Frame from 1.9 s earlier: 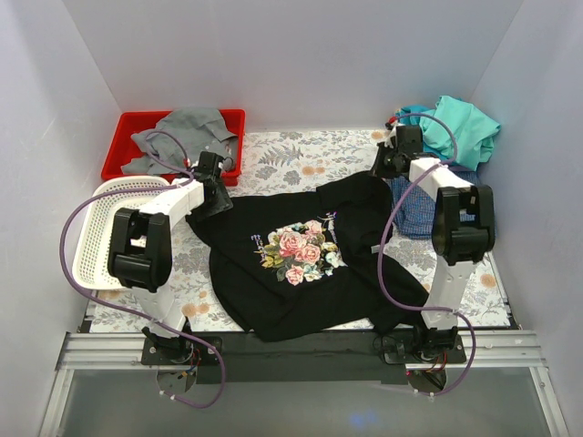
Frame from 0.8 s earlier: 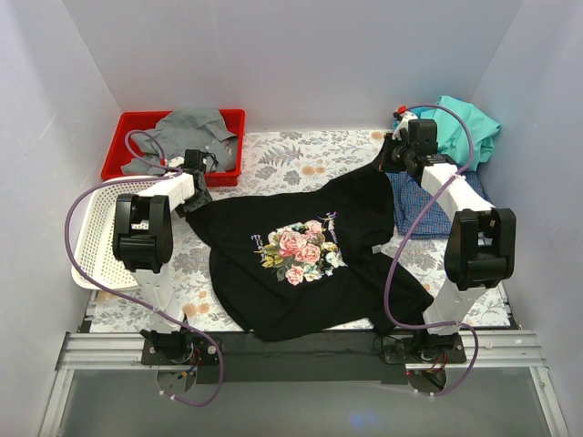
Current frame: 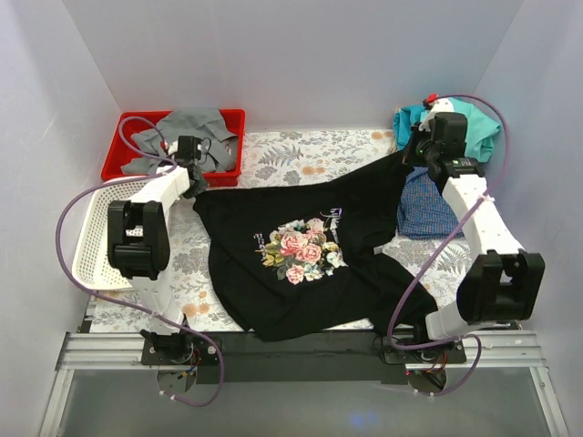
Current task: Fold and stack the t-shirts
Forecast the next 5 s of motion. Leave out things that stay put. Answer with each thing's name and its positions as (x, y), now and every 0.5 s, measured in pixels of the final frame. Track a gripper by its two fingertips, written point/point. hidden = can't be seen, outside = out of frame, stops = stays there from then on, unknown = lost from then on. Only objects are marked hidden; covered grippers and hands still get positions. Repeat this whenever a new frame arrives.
black floral t-shirt: (309, 251) (308, 237) (317, 237) (344, 314) (318, 315) (308, 286) (304, 269) (303, 262) (299, 274) (298, 281) (299, 282)
robot's left gripper: (196, 193)/(196, 193) (179, 147)/(179, 147) (183, 155)/(184, 156) (162, 263)/(163, 264) (187, 198)/(189, 198) (216, 189)/(217, 189) (213, 179)/(213, 179) (208, 182)/(208, 182) (196, 206)/(196, 206) (193, 230)/(193, 230) (196, 235)/(196, 235)
robot's right gripper: (405, 150)/(405, 150) (443, 138)/(443, 138) (488, 153)/(488, 153) outside (464, 174)/(464, 174) (420, 163)/(420, 163) (401, 145)/(401, 145) (392, 164)/(392, 164) (400, 203)/(400, 203) (408, 241)/(408, 241) (413, 238)/(413, 238)

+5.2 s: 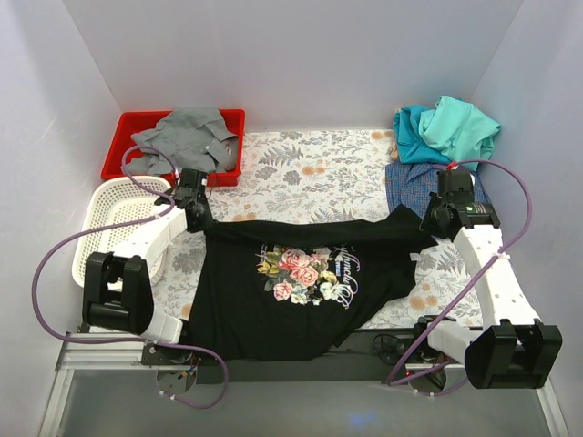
black floral t-shirt: (300, 282) (300, 283) (300, 284) (301, 284) (300, 284) (298, 281) (291, 268) (284, 255) (281, 250) stops
robot's left gripper: (207, 227)/(208, 227) (213, 234)/(213, 234) (195, 250)/(207, 245) (199, 217)/(215, 210) (226, 230)/(239, 225) (221, 226)/(231, 222) (203, 210)/(214, 205) (220, 176)/(232, 171) (265, 225)/(276, 222) (272, 230)/(286, 227) (271, 228)/(292, 223)
robot's right gripper: (429, 230)/(429, 230) (425, 232)/(425, 232) (423, 243)/(428, 245) (421, 214)/(431, 217) (395, 223)/(402, 225) (393, 222)/(399, 223) (376, 186)/(383, 188) (384, 179)/(393, 180) (362, 254)/(367, 255) (358, 270)/(368, 273) (353, 264)/(360, 266)

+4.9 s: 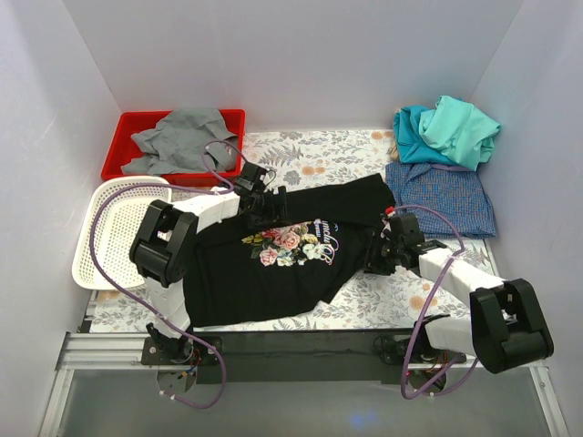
robot's left gripper: (271, 228)/(292, 224) (272, 227)/(294, 222) (273, 224)/(295, 220) (273, 224)/(295, 221) (272, 224)/(295, 221) (272, 224)/(295, 221) (272, 224)/(295, 221) (271, 225)/(294, 222) (267, 225)/(290, 222) (271, 212)/(295, 209) (324, 204)/(342, 202)
robot's right gripper: (354, 267)/(364, 270) (357, 264)/(357, 264) (354, 237)/(354, 237) (336, 241)/(353, 241) (355, 271)/(375, 271) (356, 271)/(377, 271) (363, 273)/(365, 273) (367, 299)/(367, 299) (363, 314)/(363, 314) (366, 320)/(366, 320) (369, 312)/(369, 312)

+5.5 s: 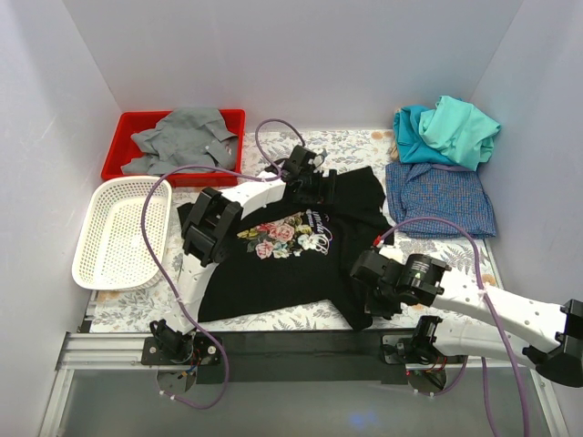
black floral t-shirt: (286, 247) (282, 243) (277, 241) (272, 240) (271, 240) (275, 241) stops
robot's left gripper: (315, 202)/(337, 203) (308, 198)/(330, 201) (309, 195)/(331, 198) (275, 197)/(302, 199) (235, 199)/(262, 193) (229, 195)/(257, 188) (237, 197)/(264, 190) (243, 202)/(269, 196) (244, 202)/(270, 196) (246, 207)/(272, 201) (245, 206)/(271, 200)
robot's right gripper: (369, 313)/(369, 313) (365, 302)/(365, 302) (362, 280)/(362, 280) (335, 238)/(335, 238) (305, 220)/(305, 220) (327, 210)/(351, 200) (345, 209)/(364, 204) (347, 232)/(358, 229) (366, 221)/(366, 221) (380, 240)/(397, 236) (340, 219)/(354, 216)

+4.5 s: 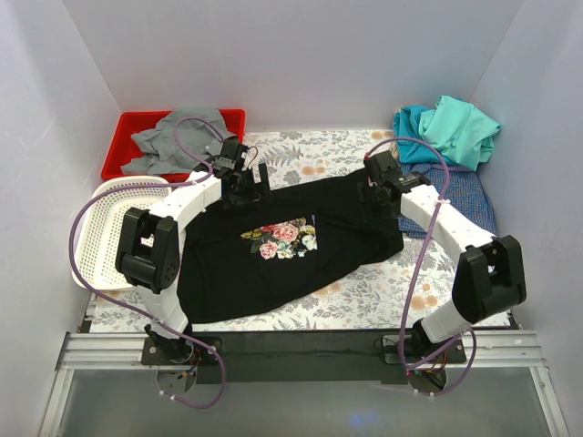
robot's left gripper: (246, 207)/(272, 201) (242, 206)/(268, 199) (239, 209)/(266, 203) (239, 209)/(265, 203) (239, 209)/(266, 203) (239, 211)/(266, 205) (234, 211)/(262, 203) stops
robot's right gripper: (367, 219)/(386, 216) (327, 234)/(340, 231) (323, 247)/(336, 244) (327, 247)/(330, 247) (329, 245)/(344, 242) (332, 247)/(333, 247) (311, 226)/(311, 226) (309, 222)/(324, 218) (327, 216)/(343, 211) (324, 210)/(339, 205) (326, 209)/(328, 208)

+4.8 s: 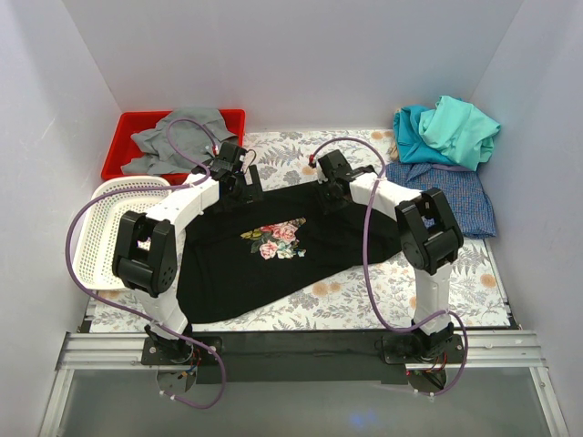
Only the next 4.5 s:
black floral t-shirt: (280, 241) (280, 241) (280, 241) (280, 241) (280, 240) (280, 239) (280, 239) (280, 239) (281, 236) (290, 218)
robot's left gripper: (233, 209)/(260, 202) (233, 209)/(260, 202) (235, 211)/(262, 204) (235, 212)/(262, 205) (235, 212)/(262, 205) (229, 209)/(257, 203) (226, 205)/(254, 199) (247, 209)/(274, 203) (253, 216)/(278, 209) (265, 192)/(289, 187)
robot's right gripper: (324, 212)/(332, 208) (330, 207)/(330, 207) (332, 203)/(334, 202) (337, 203)/(337, 203) (358, 174)/(358, 174) (363, 186)/(363, 186) (345, 176)/(367, 170) (322, 201)/(341, 196) (331, 200)/(350, 198) (349, 192)/(369, 193)

